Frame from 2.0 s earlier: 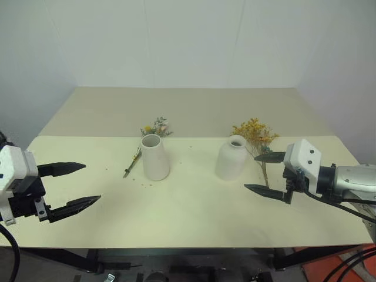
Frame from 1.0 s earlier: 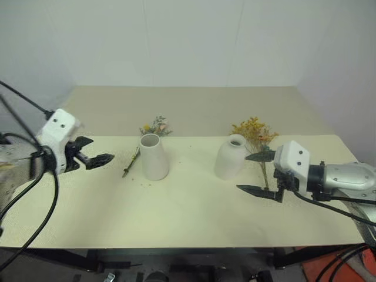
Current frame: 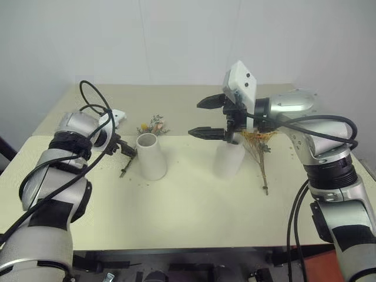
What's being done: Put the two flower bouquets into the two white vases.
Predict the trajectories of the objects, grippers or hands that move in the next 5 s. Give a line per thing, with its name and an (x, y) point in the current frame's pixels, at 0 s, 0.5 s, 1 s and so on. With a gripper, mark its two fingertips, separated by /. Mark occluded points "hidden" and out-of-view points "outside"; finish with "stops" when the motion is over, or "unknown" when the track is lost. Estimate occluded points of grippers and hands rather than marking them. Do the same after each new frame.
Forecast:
mixed bouquet with pine cone: (146, 142) (143, 142) (143, 142) (142, 142) (141, 143) (140, 142) (110, 92) (106, 32) (118, 51) (126, 60) (135, 69)
left gripper: (127, 143)/(137, 154) (130, 148)/(139, 160) (127, 153)/(133, 163) (126, 156)/(131, 163) (125, 159)/(130, 164) (123, 160)/(125, 163) (108, 129)/(109, 131) (120, 86)/(122, 89) (135, 107)/(137, 109) (138, 112)/(141, 114) (143, 119)/(146, 121)
right gripper: (196, 106)/(188, 132) (196, 106)/(188, 133) (196, 105)/(189, 133) (196, 105)/(189, 133) (196, 106)/(189, 134) (196, 106)/(189, 134) (200, 115)/(193, 142) (197, 120)/(190, 146) stops

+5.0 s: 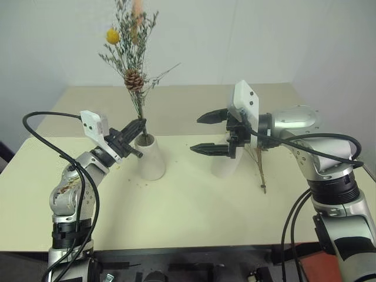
mixed bouquet with pine cone: (135, 69) (150, 108) (148, 114) (145, 119) (144, 122) (143, 122) stops
yellow flower bouquet: (256, 146) (256, 146) (256, 146) (256, 146) (255, 146) (254, 145) (253, 145) (246, 144) (267, 97) (270, 41) (256, 52)
left gripper: (143, 119)/(146, 121) (140, 125)/(154, 131) (163, 129)/(177, 143) (186, 134)/(199, 156) (206, 133)/(219, 158) (210, 132)/(223, 155) (214, 131)/(227, 152) (214, 130)/(226, 151) (210, 130)/(222, 150) (206, 133)/(218, 153) (205, 134)/(217, 153)
right gripper: (197, 121)/(190, 148) (197, 122)/(190, 148) (221, 119)/(211, 144) (246, 117)/(233, 140) (268, 124)/(255, 143) (264, 140)/(253, 158) (259, 155)/(251, 174) (257, 160)/(256, 169) (262, 129)/(261, 134) (248, 88)/(246, 91) (238, 97)/(234, 100)

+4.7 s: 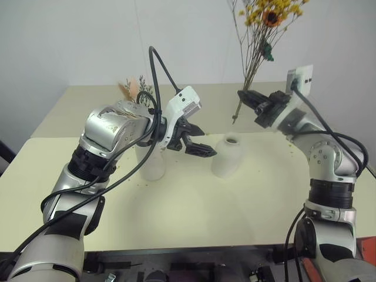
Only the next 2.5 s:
yellow flower bouquet: (262, 39) (253, 60) (243, 82) (238, 99) (235, 105) (233, 110)
left gripper: (205, 134)/(217, 153) (206, 134)/(218, 153) (206, 133)/(219, 152) (203, 133)/(215, 153) (183, 132)/(195, 156) (159, 135)/(171, 165)
right gripper: (240, 90)/(237, 92) (236, 102)/(233, 105) (232, 115)/(228, 118) (239, 122)/(224, 129) (246, 130)/(233, 143) (250, 138)/(240, 157)

